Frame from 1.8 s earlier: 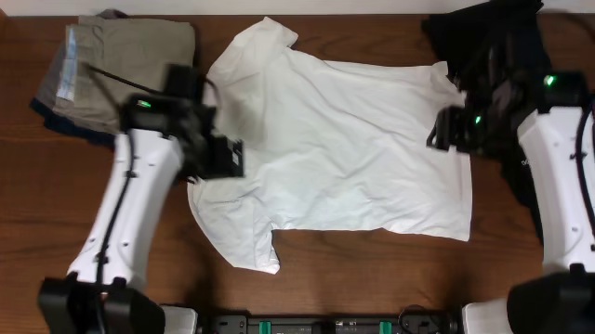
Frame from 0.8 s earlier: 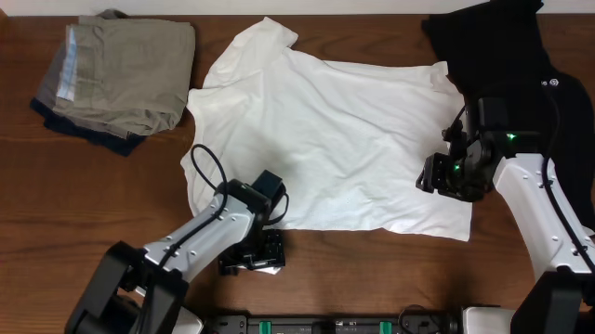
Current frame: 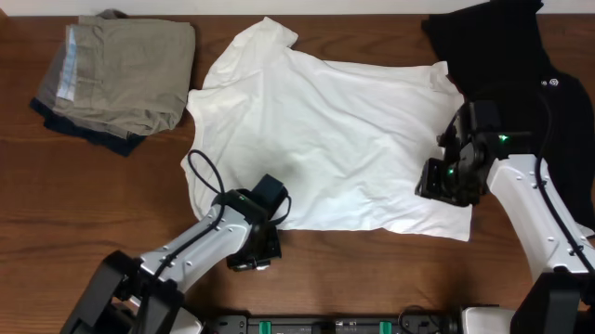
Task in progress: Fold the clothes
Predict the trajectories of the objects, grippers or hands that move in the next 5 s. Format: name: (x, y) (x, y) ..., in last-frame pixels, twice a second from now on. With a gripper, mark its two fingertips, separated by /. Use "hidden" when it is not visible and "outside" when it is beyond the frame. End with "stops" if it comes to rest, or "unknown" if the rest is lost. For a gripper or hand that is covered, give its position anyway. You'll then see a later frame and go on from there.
white t-shirt: (320, 145) (320, 144) (320, 144) (320, 144) (321, 142) (323, 137) (324, 127) (324, 124) stops
robot's left gripper: (263, 262)/(264, 262) (251, 248)/(252, 248) (251, 244)/(252, 244) (251, 245)/(252, 244) (233, 235)/(234, 234) (221, 221)/(222, 221) (229, 160)/(230, 160) (238, 126)/(239, 126) (242, 125)/(243, 125) (229, 132)/(255, 131) (186, 127)/(229, 123)
robot's right gripper: (417, 193)/(435, 198) (437, 234)/(456, 243) (453, 225)/(472, 237) (452, 230)/(464, 236) (465, 235)/(465, 235) (471, 227)/(471, 227) (475, 199)/(475, 199) (473, 172)/(473, 172) (463, 157)/(463, 157) (447, 146)/(467, 154) (450, 128)/(478, 137)

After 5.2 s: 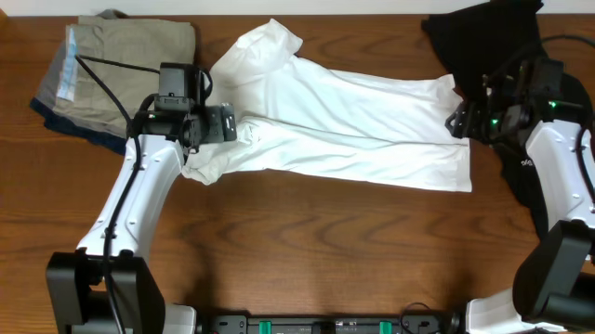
white t-shirt: (324, 122) (324, 122) (324, 122) (324, 122) (324, 122) (324, 122) (324, 122) (319, 133) (315, 153) (314, 163) (314, 163)
robot's left gripper: (185, 126)/(230, 124) (207, 169)/(235, 167) (212, 158)/(220, 158) (200, 133)/(202, 133) (168, 159)/(211, 158) (185, 148)/(217, 147) (203, 159)/(210, 159) (200, 177)/(206, 177) (192, 227)/(199, 227) (176, 220)/(216, 216) (169, 190)/(215, 182)
robot's right gripper: (445, 123)/(474, 130) (430, 130)/(456, 134) (431, 127)/(457, 131) (431, 126)/(457, 131) (431, 135)/(454, 140) (420, 170)/(441, 175) (425, 179)/(437, 182) (431, 192)/(442, 196) (451, 195)/(463, 202) (462, 174)/(483, 184) (442, 133)/(468, 137)

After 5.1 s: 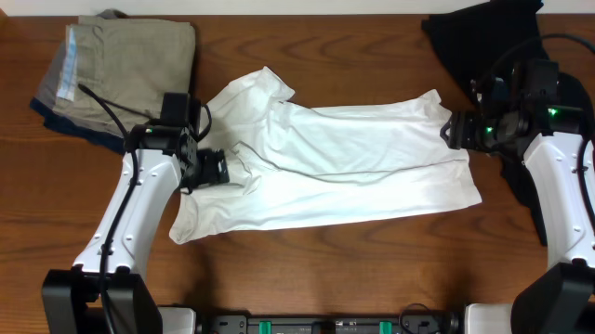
robot's left gripper: (175, 177)/(220, 170) (208, 71)/(251, 74) (226, 54)/(265, 60) (236, 66)/(265, 73) (262, 72)/(272, 75) (256, 76)/(256, 76) (246, 50)/(246, 50) (242, 51)/(243, 51) (233, 50)/(234, 50) (228, 55)/(228, 55) (217, 89)/(218, 89)
robot's right gripper: (441, 131)/(467, 134) (443, 83)/(471, 82) (431, 86)/(457, 83) (425, 86)/(450, 83) (427, 86)/(452, 83) (426, 79)/(449, 77) (419, 90)/(441, 90) (425, 99)/(441, 101) (432, 98)/(434, 98) (446, 90)/(446, 90) (454, 108)/(454, 108)

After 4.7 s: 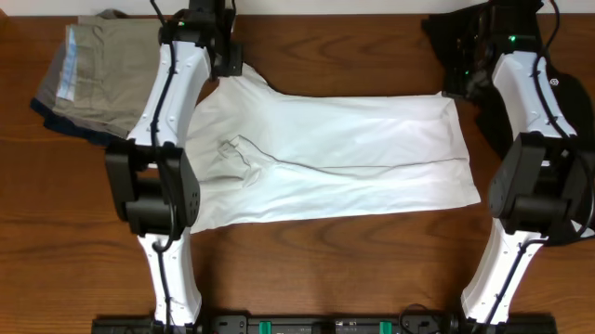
white t-shirt: (316, 156) (317, 164) (319, 172) stops
robot's left gripper: (223, 63)/(224, 63) (214, 110)/(215, 111) (209, 141)/(210, 141) (210, 186)/(212, 186) (191, 197)/(230, 199) (172, 141)/(220, 137) (170, 122)/(218, 116) (188, 112)/(235, 109) (231, 140)/(263, 154) (246, 152)/(252, 155) (230, 173)/(231, 173)
robot's right gripper: (452, 93)/(452, 93) (453, 118)/(453, 118) (453, 123)/(453, 123) (457, 121)/(457, 121) (456, 119)/(456, 119) (447, 118)/(447, 118) (445, 147)/(445, 147) (436, 157)/(466, 161) (436, 143)/(462, 146) stops

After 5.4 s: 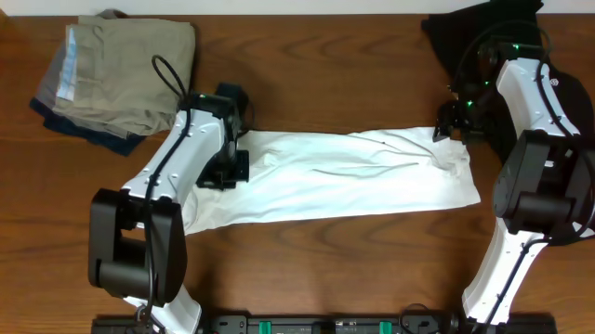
white t-shirt: (321, 176) (321, 176) (321, 176) (321, 176) (321, 176) (321, 176) (321, 175) (323, 175) (325, 173) (309, 175) (305, 175)
robot's left gripper: (226, 191)/(227, 191) (199, 206)/(243, 205) (179, 154)/(225, 145) (179, 151)/(225, 143) (179, 151)/(225, 143) (179, 151)/(225, 143) (179, 151)/(225, 142) (180, 146)/(226, 137) (180, 143)/(226, 135) stops
robot's right gripper: (435, 139)/(462, 142) (431, 136)/(463, 140) (448, 141)/(485, 147) (444, 158)/(480, 162) (442, 160)/(473, 164) (442, 160)/(458, 162) (445, 158)/(445, 158) (484, 149)/(484, 149) (417, 141)/(417, 141) (358, 143)/(358, 143) (344, 161)/(354, 160)

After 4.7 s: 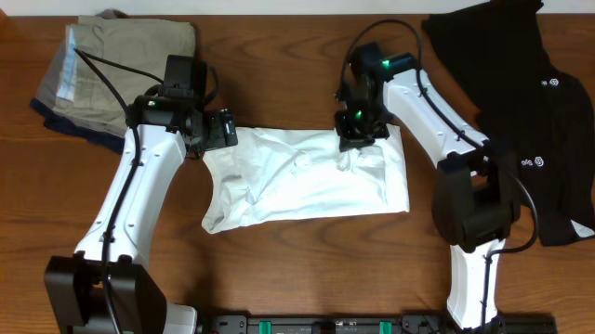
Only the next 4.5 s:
robot's left gripper: (180, 140)/(226, 133) (180, 140)/(226, 133) (180, 138)/(226, 132) (178, 134)/(224, 127) (150, 136)/(195, 122) (161, 148)/(205, 136) (193, 175)/(233, 169) (205, 182)/(240, 183) (225, 179)/(247, 180) (237, 179)/(238, 179)
robot's right gripper: (342, 149)/(344, 149) (350, 153)/(376, 150) (362, 171)/(384, 167) (363, 169)/(363, 169) (312, 182)/(323, 178) (315, 180)/(334, 174) (355, 156)/(376, 153) stops

